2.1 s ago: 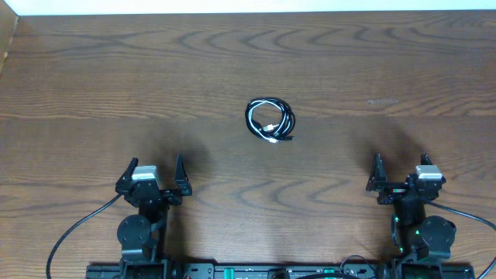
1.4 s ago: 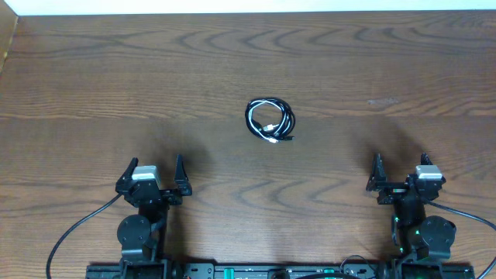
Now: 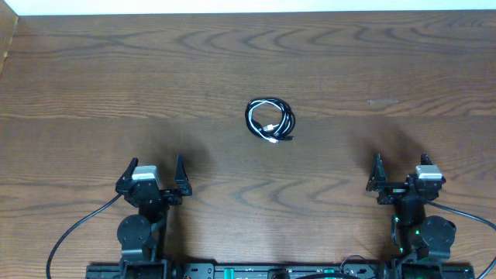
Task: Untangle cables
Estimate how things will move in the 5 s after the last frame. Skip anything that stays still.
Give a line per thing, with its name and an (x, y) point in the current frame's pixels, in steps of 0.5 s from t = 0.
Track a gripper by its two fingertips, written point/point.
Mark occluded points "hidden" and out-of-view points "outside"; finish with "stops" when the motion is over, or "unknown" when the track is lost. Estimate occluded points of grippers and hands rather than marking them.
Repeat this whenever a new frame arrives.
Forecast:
left gripper: (136, 158)/(179, 154) (136, 158)/(179, 154) (136, 158)/(179, 154) (136, 158)/(179, 155) (137, 164)/(182, 160) (134, 183)/(184, 179) (136, 196)/(186, 198) (144, 167)/(191, 172) (152, 160)/(190, 168) (160, 154)/(189, 164) (157, 143)/(201, 162)
right gripper: (377, 153)/(425, 153) (377, 153)/(425, 153) (377, 153)/(425, 153) (378, 152)/(425, 153) (377, 153)/(425, 153) (376, 155)/(422, 155) (367, 163)/(410, 160) (391, 189)/(449, 181) (385, 173)/(418, 167) (379, 156)/(388, 152) (381, 153)/(384, 149)

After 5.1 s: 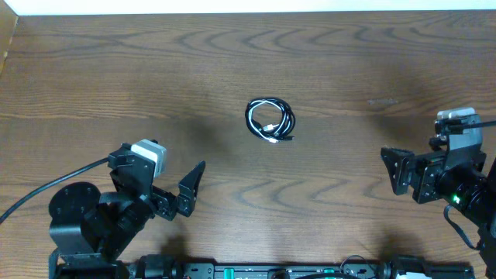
black cable: (272, 119) (272, 119) (272, 119) (272, 119) (272, 119) (272, 119) (272, 119) (274, 119) (277, 119) (279, 119) (287, 116)
white cable: (268, 122) (268, 122) (268, 122) (268, 122) (268, 122) (268, 122) (268, 122) (271, 121) (274, 120) (277, 120) (284, 116)
left gripper: (156, 141)/(205, 161) (171, 126)/(215, 147) (208, 119)/(240, 142) (236, 112)/(257, 135) (250, 107)/(260, 126) (263, 113)/(273, 130) (251, 109)/(262, 121) (252, 109)/(263, 121) (252, 109)/(265, 120) (256, 109)/(263, 116) (270, 105)/(272, 109)
right gripper: (381, 153)/(384, 149) (374, 143)/(376, 138) (362, 143)/(364, 138) (356, 145)/(358, 140) (357, 149)/(359, 143) (327, 157)/(329, 152) (336, 167)/(338, 160) (334, 172)/(336, 166) (331, 178)/(334, 172) stops

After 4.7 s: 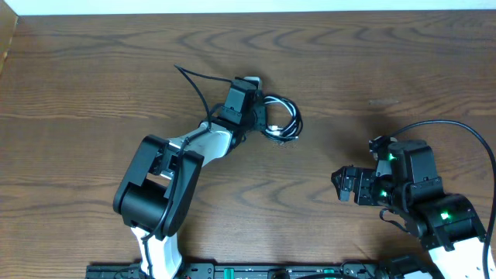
black cable: (280, 119) (292, 115) (298, 123) (304, 131) (308, 137) (305, 142) (304, 142) (303, 137) (303, 132) (307, 135) (311, 142)
white cable: (277, 119) (288, 113) (294, 121) (300, 129) (305, 136) (301, 139) (300, 139) (300, 135) (299, 130) (304, 134) (308, 140)
left gripper: (258, 109)/(262, 113) (277, 102)/(279, 106) (284, 108)/(285, 112) (290, 114)/(291, 118) (295, 119)/(295, 123) (295, 126)/(295, 129) (295, 126)/(295, 129) (297, 121)/(297, 125) (299, 116)/(299, 120) (305, 121)/(304, 125) (309, 124)/(308, 128)
right gripper: (332, 179)/(334, 174) (330, 177)/(332, 171) (328, 166)/(331, 161) (327, 156)/(329, 150) (325, 147)/(327, 142) (324, 143)/(325, 139) (323, 143)/(325, 139) (317, 147)/(319, 142) (311, 150)/(313, 145) (313, 150)/(316, 144) (319, 152)/(321, 147)

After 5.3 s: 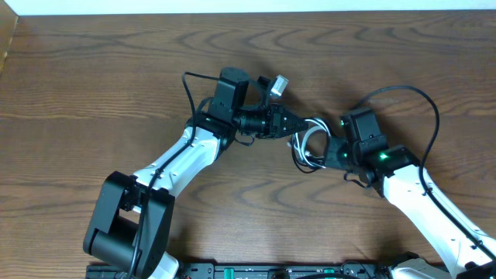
black cable: (312, 146) (307, 151) (277, 145) (264, 141) (270, 142) (288, 153) (286, 143) (275, 139) (273, 141) (278, 146) (283, 151)
white cable: (310, 143) (308, 150) (262, 139) (233, 124) (239, 122) (279, 120) (284, 115) (281, 115) (281, 119) (282, 126) (283, 133)
left gripper: (308, 123)/(308, 127) (284, 122)/(283, 126) (223, 107)/(223, 111) (185, 98)/(186, 102) (197, 98)/(198, 102) (255, 95)/(256, 98) (270, 87)/(270, 91) (272, 86)/(272, 90) (263, 93)/(263, 97) (248, 103)/(249, 107) (233, 113)/(234, 117)
right gripper: (323, 157)/(325, 153) (338, 166)/(339, 162) (342, 167)/(343, 164) (360, 161)/(365, 152) (351, 150)/(364, 127) (323, 146)/(325, 142) (315, 143)/(317, 139) (303, 139)/(305, 135) (307, 142)/(308, 138) (322, 150)/(324, 147) (337, 159)/(339, 155)

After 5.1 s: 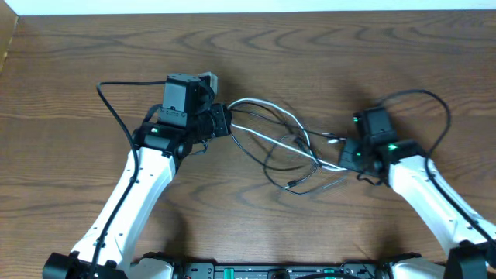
black cable: (284, 152) (259, 134) (245, 124) (248, 124) (251, 124) (247, 125) (247, 125) (245, 127) stops
white cable: (284, 134) (269, 135) (259, 134) (256, 130) (254, 126) (248, 138) stops
left gripper: (230, 115)/(231, 119) (209, 116)/(210, 120) (205, 113)/(206, 118) (228, 106)/(228, 111) (250, 99)/(250, 105) (250, 98)/(250, 105) (226, 115)/(230, 133) (207, 114)/(219, 132) (201, 112)/(216, 130) (215, 111)/(226, 127) (223, 108)/(231, 127)
right gripper: (340, 160)/(342, 157) (364, 159)/(366, 156) (364, 158)/(365, 155) (326, 157)/(327, 154) (288, 155)/(289, 152) (283, 160)/(289, 152) (292, 153)/(299, 145) (287, 155)/(294, 145) stops

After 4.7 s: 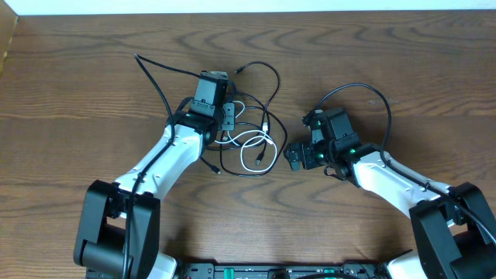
white cable: (245, 139) (245, 139) (245, 139) (244, 139) (245, 140) (247, 138) (241, 132) (234, 137) (229, 141) (231, 144) (233, 146)
left gripper: (221, 110)/(230, 126) (225, 106)/(232, 127) (228, 104)/(233, 128) (222, 108)/(226, 131) (220, 119)/(221, 136) (226, 116)/(225, 122) (229, 96)/(228, 100) (228, 101)/(228, 105) (227, 105)/(227, 109) (236, 111)/(236, 115) (240, 115)/(240, 119)
right gripper: (284, 156)/(291, 145) (284, 156)/(291, 145) (284, 156)/(291, 145) (284, 156)/(291, 145) (284, 156)/(291, 145) (283, 156)/(290, 145) (277, 153)/(285, 138) (264, 145)/(275, 120) (253, 137)/(264, 102) (246, 137)/(260, 100) (239, 120)/(249, 84)

